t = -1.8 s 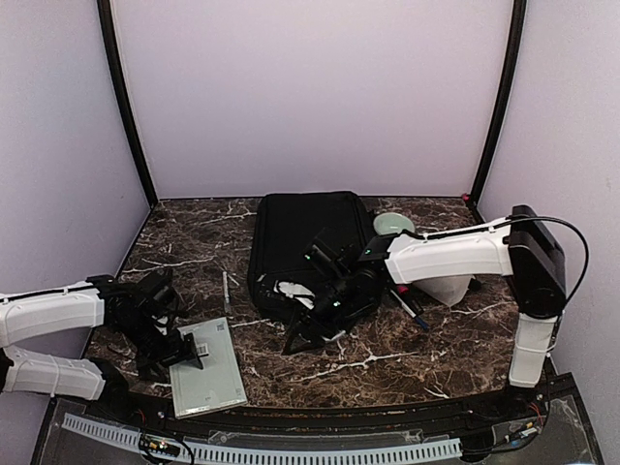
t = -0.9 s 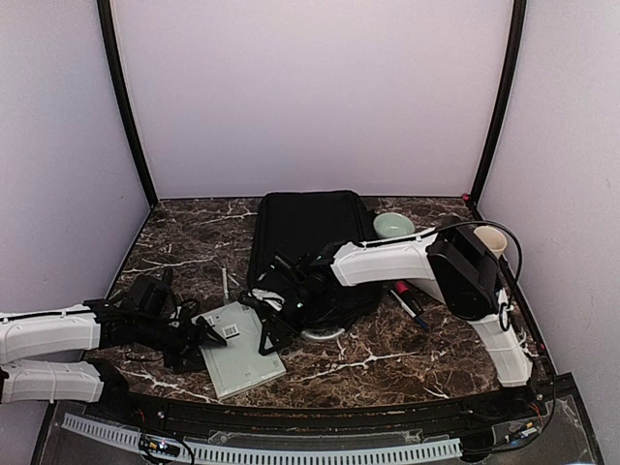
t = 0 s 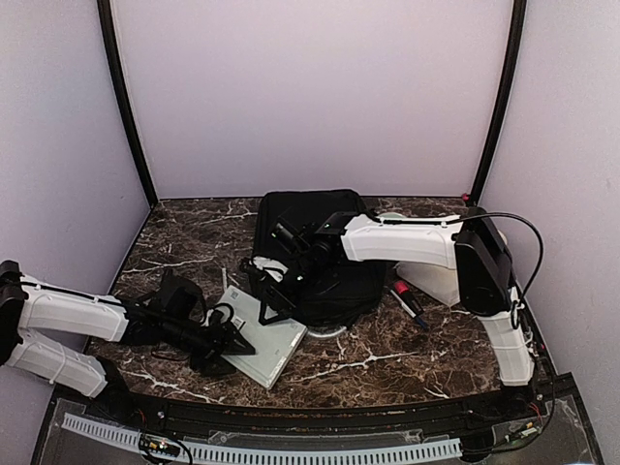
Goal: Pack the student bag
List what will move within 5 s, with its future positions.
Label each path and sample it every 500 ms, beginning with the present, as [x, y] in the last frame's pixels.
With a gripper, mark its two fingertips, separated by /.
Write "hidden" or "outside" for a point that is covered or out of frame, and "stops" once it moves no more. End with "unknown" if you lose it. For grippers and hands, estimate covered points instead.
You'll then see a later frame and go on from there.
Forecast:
pale green shrink-wrapped notebook: [260, 335] [275, 324] [279, 320] [285, 319] [285, 319] [282, 315] [273, 310] [266, 308] [272, 285] [316, 225] [337, 205]
black backpack: [318, 259] [324, 250] stops
left gripper: [256, 352]/[232, 371] [271, 340]/[251, 360] [275, 335]/[256, 355] [277, 332]/[261, 351] [277, 332]/[261, 351] [276, 332]/[261, 351] [276, 330]/[261, 349] [273, 328]/[258, 347] [241, 321]/[236, 339] [280, 263]/[273, 280] [323, 224]/[311, 236]
right gripper: [262, 324]/[275, 320] [279, 313]/[290, 310] [284, 310]/[295, 306] [297, 308]/[309, 307] [317, 325]/[329, 323] [302, 316]/[312, 316] [282, 311]/[292, 313] [279, 306]/[288, 308] [285, 284]/[293, 287] [334, 231]/[341, 234] [356, 213]/[362, 217]

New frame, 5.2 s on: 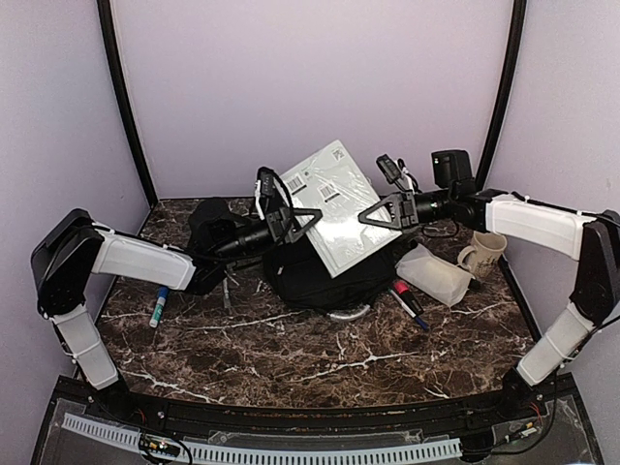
pale green shrink-wrapped notebook: [338, 207] [346, 217] [383, 218] [435, 218] [450, 218] [449, 218] [449, 218] [447, 218] [427, 210] [396, 257] [353, 275]
black backpack: [325, 246] [325, 246] [325, 246] [325, 246] [325, 246] [325, 246] [315, 242] [305, 244] [305, 245] [296, 237] [296, 238]
left gripper: [322, 213]/[313, 225] [328, 221]/[319, 229] [327, 227]/[319, 234] [336, 243]/[326, 252] [347, 267]/[337, 275] [352, 288]/[343, 292] [330, 279]/[323, 282] [312, 260]/[307, 263] [318, 227]/[314, 231] [310, 213]/[306, 217] [310, 212]/[306, 216]
right gripper: [358, 218]/[364, 221] [367, 232]/[373, 235] [402, 234]/[407, 236] [448, 238]/[453, 240] [462, 239]/[465, 241] [461, 239]/[465, 241] [461, 239]/[465, 241] [458, 237]/[463, 239] [441, 229]/[446, 231] [412, 267]/[418, 269] [371, 280]/[377, 282]

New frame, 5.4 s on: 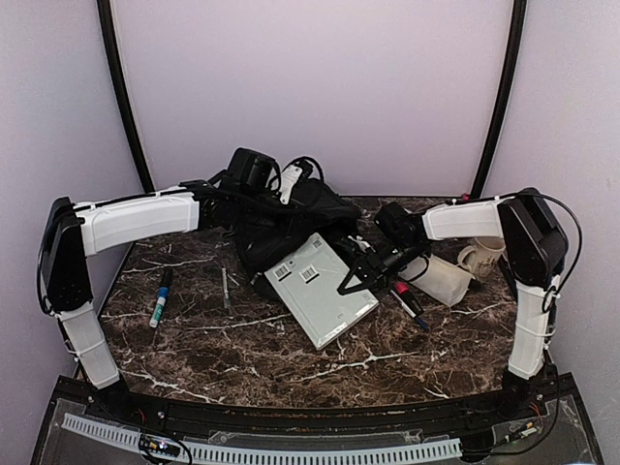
pale green shrink-wrapped notebook: [320, 290] [305, 277] [297, 274] [302, 271] [305, 272] [305, 276] [303, 281] [297, 285] [297, 278] stops
black backpack: [296, 239] [296, 243] [297, 247] [301, 245] [302, 246] [300, 249] [305, 253] [308, 257] [298, 251] stops
left gripper: [310, 211]/[306, 215] [310, 223]/[306, 227] [307, 230]/[303, 234] [306, 231]/[303, 234] [305, 231]/[301, 234] [301, 231]/[297, 234] stops
right gripper: [339, 291]/[345, 293] [320, 277]/[326, 279] [308, 272]/[314, 274] [310, 266]/[318, 269] [319, 271]/[330, 276] [334, 287]/[348, 294] [343, 297]/[356, 302] [344, 307]/[357, 309] [350, 306]/[365, 305] [347, 317]/[364, 316] [324, 313]/[343, 313]

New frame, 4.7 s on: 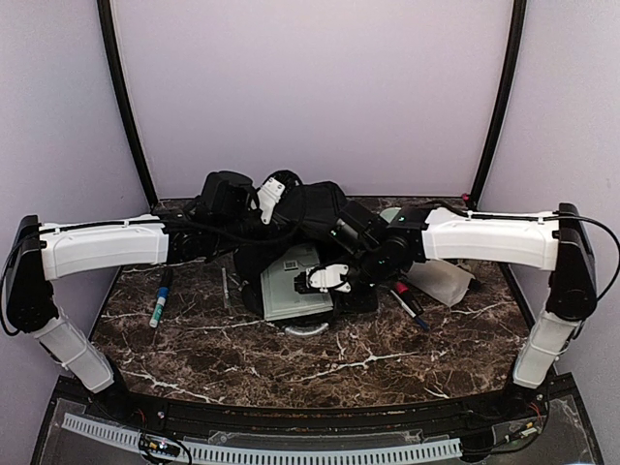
pale green shrink-wrapped notebook: [294, 279] [294, 279] [293, 275] [293, 267] [293, 267] [293, 267] [291, 254] stops
right gripper: [341, 309]/[359, 310] [308, 317]/[328, 317] [298, 312]/[316, 313] [297, 289]/[312, 292] [300, 296]/[316, 298] [294, 305]/[311, 306] [290, 286]/[305, 288] [296, 284]/[311, 286] [335, 305]/[352, 307] [384, 299]/[404, 303] [428, 273]/[446, 279]

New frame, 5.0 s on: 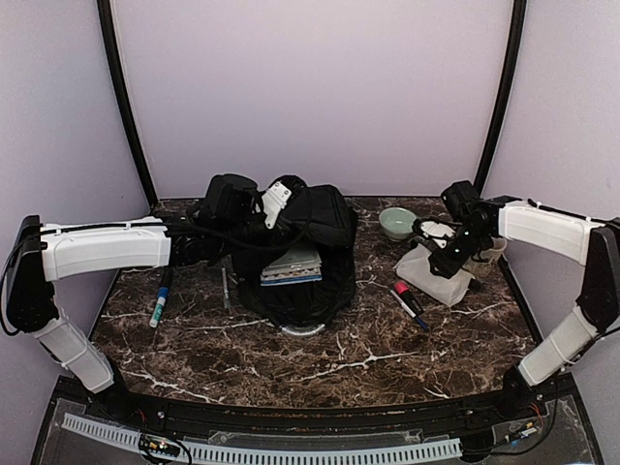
white zippered pencil pouch: [433, 275] [434, 275] [406, 283] [377, 290] [350, 308] [322, 334] [321, 335] [322, 335] [324, 336] [324, 328] [308, 290]
left gripper: [301, 234]/[297, 238] [301, 234]/[297, 238] [302, 235]/[298, 239] [303, 236]/[299, 240] [303, 236]/[299, 240] [301, 235]/[297, 239] [301, 235]/[297, 239] [301, 235]/[297, 239] [301, 235]/[297, 239] [301, 233]/[297, 237] [298, 218]/[294, 222]
right gripper: [431, 272]/[449, 278] [435, 275]/[448, 278] [410, 278]/[421, 280] [385, 280]/[393, 282] [360, 308]/[370, 310] [336, 356]/[350, 358] [328, 330]/[351, 328] [321, 341]/[342, 336] [326, 348]/[338, 342] [323, 336]/[333, 332] [315, 303]/[324, 302]

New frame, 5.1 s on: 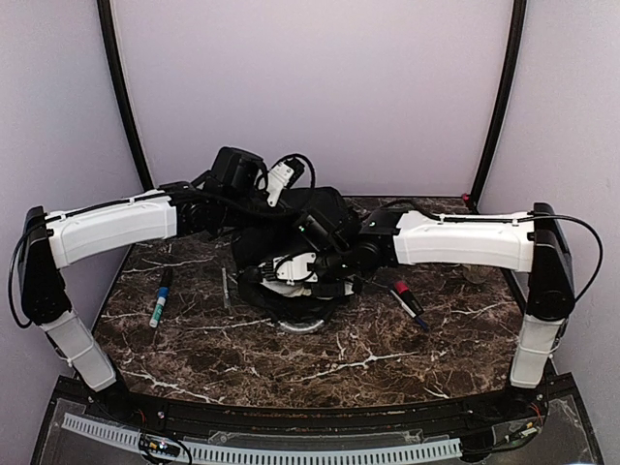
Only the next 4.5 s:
white zippered pencil pouch: [303, 279] [293, 270] [288, 261] [289, 256] [291, 254] [293, 252] [294, 251] hidden hidden hidden
left gripper: [297, 213]/[294, 217] [294, 203]/[290, 207] [296, 205]/[293, 209] [297, 208]/[293, 212] [299, 210]/[295, 214] [299, 212]/[295, 216] [303, 235]/[299, 239] [311, 264]/[306, 268] [269, 252]/[259, 269] [254, 277]/[242, 291]
right gripper: [312, 294]/[322, 294] [285, 299]/[296, 299] [277, 282]/[288, 284] [277, 268]/[289, 271] [279, 271]/[292, 274] [286, 307]/[304, 310] [335, 322]/[356, 326] [363, 284]/[382, 292] [343, 249]/[364, 255] [327, 248]/[346, 251]

